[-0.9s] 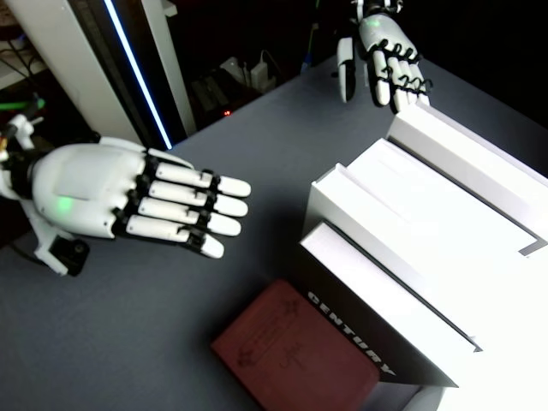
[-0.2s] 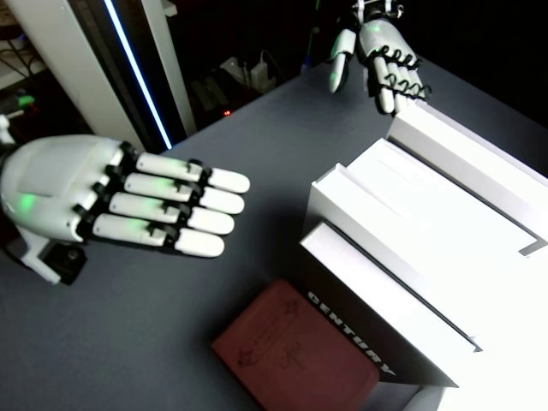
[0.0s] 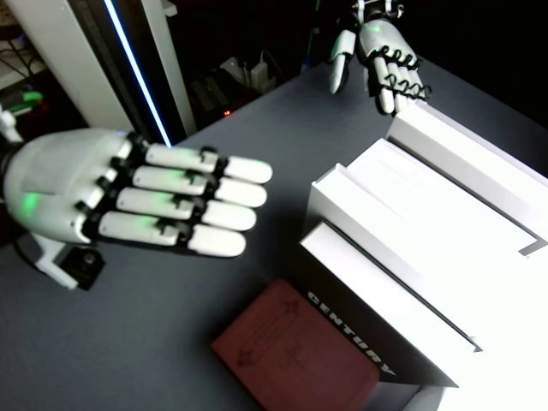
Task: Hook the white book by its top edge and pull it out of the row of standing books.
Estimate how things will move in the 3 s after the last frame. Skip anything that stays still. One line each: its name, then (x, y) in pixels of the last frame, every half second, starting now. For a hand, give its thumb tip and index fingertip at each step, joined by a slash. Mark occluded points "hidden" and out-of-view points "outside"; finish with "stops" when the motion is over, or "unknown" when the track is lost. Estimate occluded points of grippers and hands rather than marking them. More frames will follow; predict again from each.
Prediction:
white book: (366, 261) (366, 261) (366, 261) (361, 248) (334, 220) (325, 231) (314, 238)
left robot hand: (190, 170)/(271, 173) (247, 176)/(344, 185) (259, 167)/(358, 176) (242, 152)/(321, 152) (204, 132)/(264, 130) (190, 128)/(236, 157) (183, 132)/(223, 159)
right robot hand: (334, 92)/(388, 112) (333, 94)/(386, 117) (334, 97)/(387, 117) (335, 95)/(390, 115) (340, 90)/(397, 110) stops

